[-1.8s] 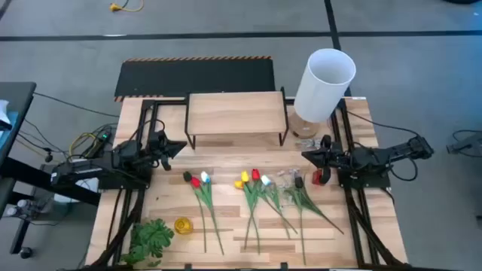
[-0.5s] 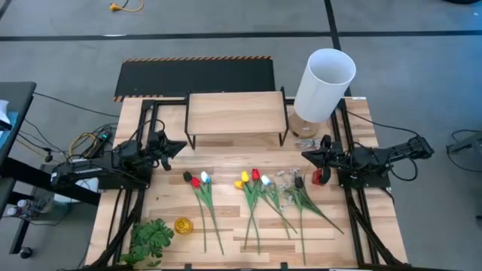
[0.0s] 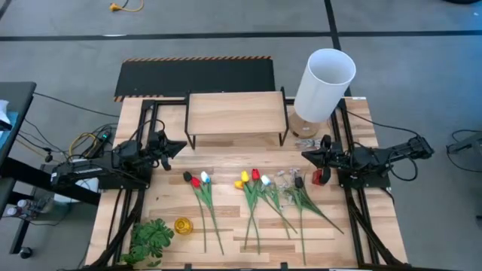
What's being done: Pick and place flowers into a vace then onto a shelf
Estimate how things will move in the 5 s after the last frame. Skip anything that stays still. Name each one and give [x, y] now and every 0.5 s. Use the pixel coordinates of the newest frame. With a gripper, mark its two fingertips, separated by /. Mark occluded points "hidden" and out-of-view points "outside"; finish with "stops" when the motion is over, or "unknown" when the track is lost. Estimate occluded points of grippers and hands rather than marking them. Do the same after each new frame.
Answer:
robot's left gripper: [187, 143]/[187, 143] [183, 138]/[183, 138] [171, 135]/[171, 135] [169, 136]/[169, 136] [170, 141]/[170, 141] [174, 143]/[174, 143] [175, 147]/[175, 147] [176, 151]/[176, 151] stops
robot's right gripper: [301, 153]/[301, 153] [313, 141]/[313, 141] [319, 142]/[319, 142] [319, 143]/[319, 143] [320, 161]/[320, 161] [333, 168]/[333, 168] [331, 169]/[338, 167] [327, 172]/[333, 169] [325, 174]/[331, 172] [326, 173]/[331, 171] [327, 169]/[332, 167]

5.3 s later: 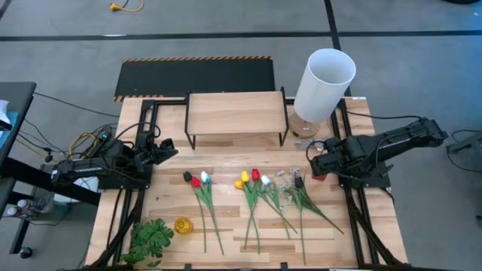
red glass vase: [322, 173] [320, 171] [317, 170] [304, 162] [274, 143] [239, 121] [219, 115] [218, 108] [220, 110] [220, 115] [222, 118]
robot's right gripper: [327, 166]/[333, 164] [325, 167]/[330, 166] [324, 166]/[325, 166] [314, 160]/[314, 160] [282, 140]/[282, 139] [247, 118]/[247, 117] [226, 111]/[226, 110] [227, 103]/[227, 103] [228, 106]/[229, 105] [227, 112]/[227, 112] [225, 111]/[226, 111]

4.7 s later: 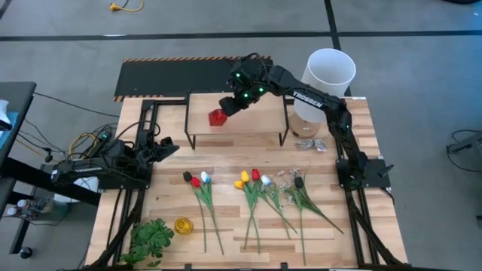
red glass vase: [218, 117] [225, 118] stops
robot's left gripper: [179, 147]/[179, 147] [179, 147]/[179, 147] [179, 147]/[179, 147] [177, 136]/[177, 137] [196, 120]/[201, 129] [215, 115]/[220, 124] [221, 110]/[226, 119] [225, 108]/[231, 117] stops
robot's right gripper: [226, 112]/[226, 111] [225, 109]/[227, 108] [223, 105]/[225, 104] [244, 89]/[246, 87] [274, 97]/[276, 95] [295, 120]/[297, 116] [301, 136]/[303, 133] stops

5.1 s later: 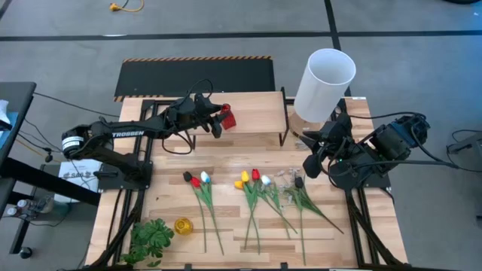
red glass vase: [227, 117] [225, 115] [214, 110] [207, 108] stops
robot's left gripper: [227, 107]/[230, 112] [224, 106]/[227, 111] [213, 100]/[215, 106] [207, 100]/[208, 105] [206, 103]/[207, 109] [206, 101]/[207, 108] [207, 100]/[209, 107] [207, 99]/[209, 106] [209, 100]/[211, 107] stops

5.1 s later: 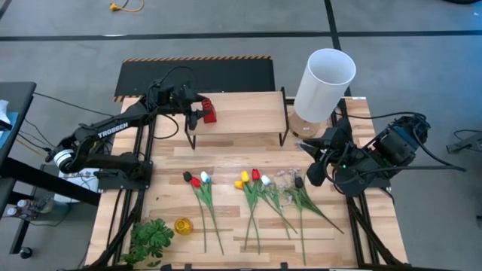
robot's left gripper: [209, 99]/[212, 110] [205, 95]/[210, 109] [190, 102]/[195, 116] [177, 132]/[170, 142] [183, 160]/[179, 166] [185, 193]/[184, 197] [180, 217]/[179, 220] [179, 220]/[178, 223] [183, 215]/[180, 226] [183, 216]/[180, 227] [181, 224]/[180, 225]
robot's right gripper: [301, 145]/[303, 141] [301, 145]/[303, 142] [301, 146]/[303, 142] [301, 146]/[303, 143] [301, 146]/[303, 143] [301, 148]/[303, 144] [299, 152]/[301, 148] stops

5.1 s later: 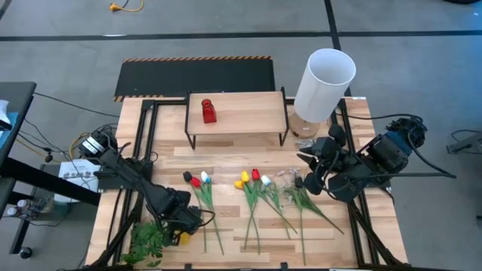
yellow glass vase: [182, 234] [196, 225] [231, 198] [236, 194] [235, 194] [237, 193] [239, 192] [242, 190] [242, 191] [242, 190] [243, 186]
robot's left gripper: [180, 224]/[180, 226] [194, 212]/[194, 214] [226, 187]/[226, 189] [230, 183]/[230, 184] [229, 184]/[229, 186] [230, 183]/[230, 185] [234, 182]/[234, 184] [235, 183]/[235, 185] [235, 183]/[235, 185] [235, 181]/[234, 188] [222, 183]/[221, 192]
robot's right gripper: [298, 154]/[300, 151] [301, 171]/[303, 167] [287, 201]/[288, 197] [259, 203]/[259, 200] [251, 199]/[252, 194] [246, 199]/[248, 183] [238, 207]/[240, 188] [236, 203]/[238, 185] stops

